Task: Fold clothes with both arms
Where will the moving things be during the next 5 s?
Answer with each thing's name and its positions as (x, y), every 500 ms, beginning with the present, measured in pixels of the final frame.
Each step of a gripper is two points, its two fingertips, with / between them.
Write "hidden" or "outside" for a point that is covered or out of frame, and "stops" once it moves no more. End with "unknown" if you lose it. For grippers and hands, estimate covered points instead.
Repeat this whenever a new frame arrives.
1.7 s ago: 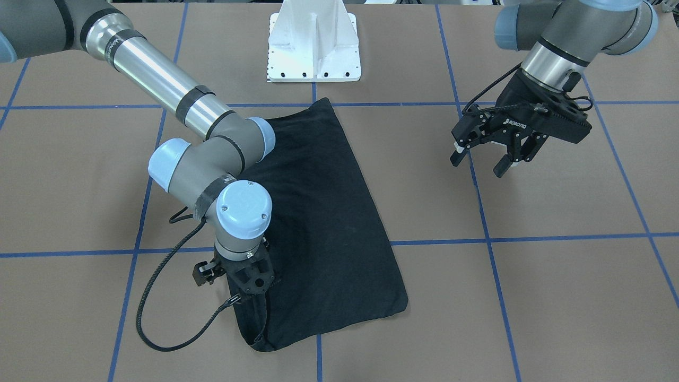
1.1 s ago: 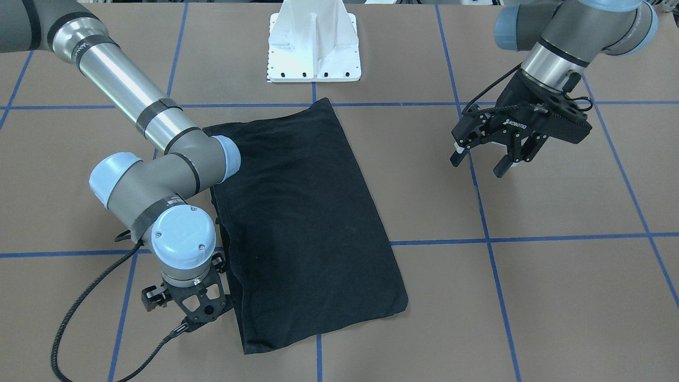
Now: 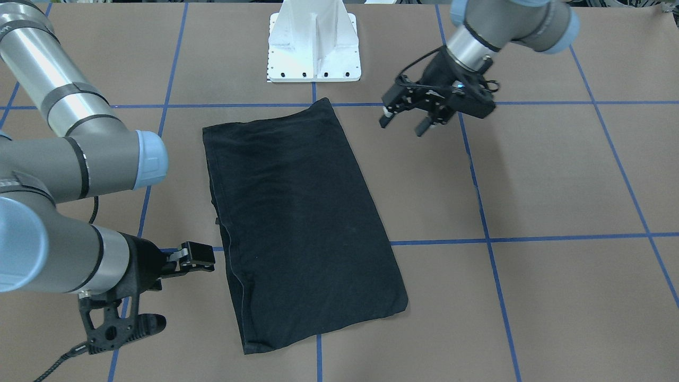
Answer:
black folded garment: (301, 225) (301, 225) (301, 225) (301, 225) (301, 225) (302, 225) (306, 222) (309, 220) (313, 217) (314, 214) (315, 211)
robot's left gripper: (414, 135)/(381, 126) (355, 118)/(326, 114) (339, 118)/(311, 118) (337, 114)/(310, 114) (333, 115)/(311, 116) (321, 113)/(320, 113) (343, 108)/(342, 108) (353, 108)/(353, 108) (355, 108)/(355, 108) (352, 99)/(352, 99) (352, 97)/(352, 97)
robot's right gripper: (211, 264)/(164, 283) (200, 242)/(155, 259) (204, 236)/(159, 250) (207, 234)/(162, 246) (207, 233)/(162, 245) (209, 231)/(165, 242) (240, 218)/(198, 225) (271, 185)/(236, 187) (268, 147)/(236, 149) (268, 131)/(236, 132) (275, 121)/(244, 121)

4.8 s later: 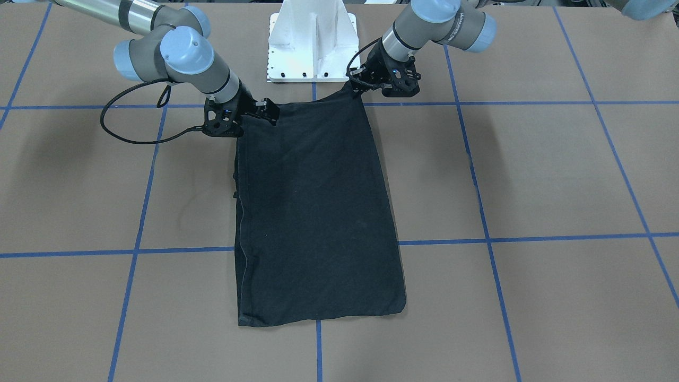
robot's right gripper: (274, 122)/(243, 123) (273, 122)/(242, 121) (270, 119)/(239, 117) (270, 117)/(239, 115) (268, 117)/(239, 115) (266, 117)/(243, 115) (258, 117)/(253, 116) (261, 115)/(242, 114) (264, 112)/(240, 110) (261, 112)/(245, 110) (256, 111)/(255, 111)

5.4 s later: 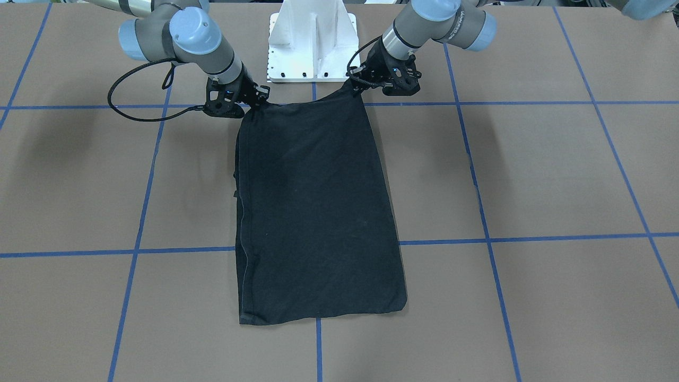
black folded garment: (315, 211) (315, 196) (314, 181) (315, 184) (315, 197) (315, 218) (317, 231) (318, 243) (317, 248) stops
robot's left gripper: (353, 95)/(353, 95) (364, 88)/(363, 88) (360, 74)/(360, 74) (364, 78)/(363, 78) (368, 128)/(368, 128) (381, 193)/(381, 193) (401, 237)/(401, 237) (394, 259)/(393, 259) (389, 280)/(388, 280) (390, 282)/(382, 286) (409, 280)/(379, 299)
robot's right gripper: (257, 105)/(256, 105) (252, 84)/(251, 83) (249, 69)/(248, 69) (246, 90)/(245, 90) (247, 140)/(246, 140) (245, 200)/(244, 200) (248, 238)/(247, 237) (242, 248)/(241, 247) (238, 252)/(236, 251) (235, 256)/(233, 255) (255, 261)/(221, 251)

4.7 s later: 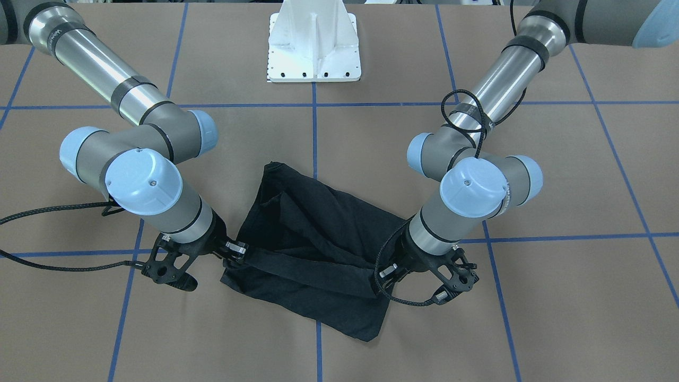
robot's left gripper: (394, 280)/(377, 290) (415, 283)/(384, 302) (430, 278)/(397, 296) (437, 272)/(405, 289) (440, 270)/(409, 287) (443, 269)/(412, 286) stops
robot's right gripper: (242, 260)/(225, 255) (273, 251)/(235, 242) (309, 221)/(270, 221) (304, 217)/(268, 219) (297, 221)/(268, 223) (295, 222)/(271, 224) (291, 220)/(283, 221) (291, 218)/(291, 218) (290, 225)/(290, 225) (276, 238)/(276, 238) (252, 259)/(252, 259)

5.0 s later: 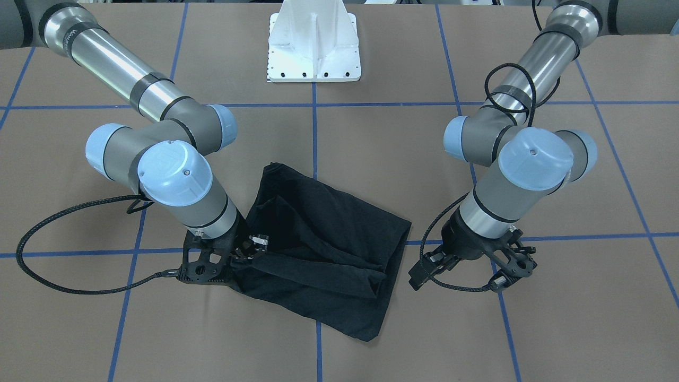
black folded garment: (317, 253) (317, 253) (317, 253) (317, 253) (317, 253) (317, 253) (317, 253) (317, 253) (317, 253) (310, 255) (304, 257)
robot's left gripper: (445, 268)/(414, 286) (445, 268)/(414, 286) (451, 265)/(421, 282) (458, 258)/(428, 275) stops
robot's right gripper: (251, 259)/(251, 259) (281, 236)/(274, 237) (303, 214)/(273, 218) (297, 210)/(269, 215) (287, 211)/(279, 212) (288, 211)/(277, 213) (290, 214)/(269, 216) (285, 215)/(279, 215) (277, 223)/(277, 223) (242, 254)/(242, 254) (224, 267)/(224, 267)

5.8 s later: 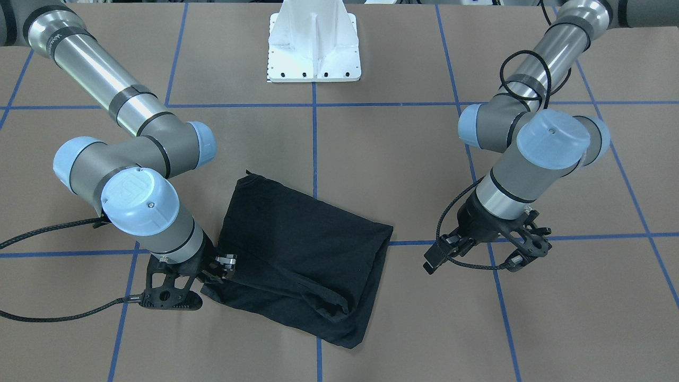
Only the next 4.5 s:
robot's left gripper: (459, 251)/(430, 265) (515, 229)/(483, 235) (607, 224)/(567, 222) outside/(631, 211) outside/(657, 200) outside outside outside outside outside
robot's right gripper: (225, 282)/(201, 281) (160, 299)/(109, 298) (15, 292)/outside outside outside outside outside outside stops

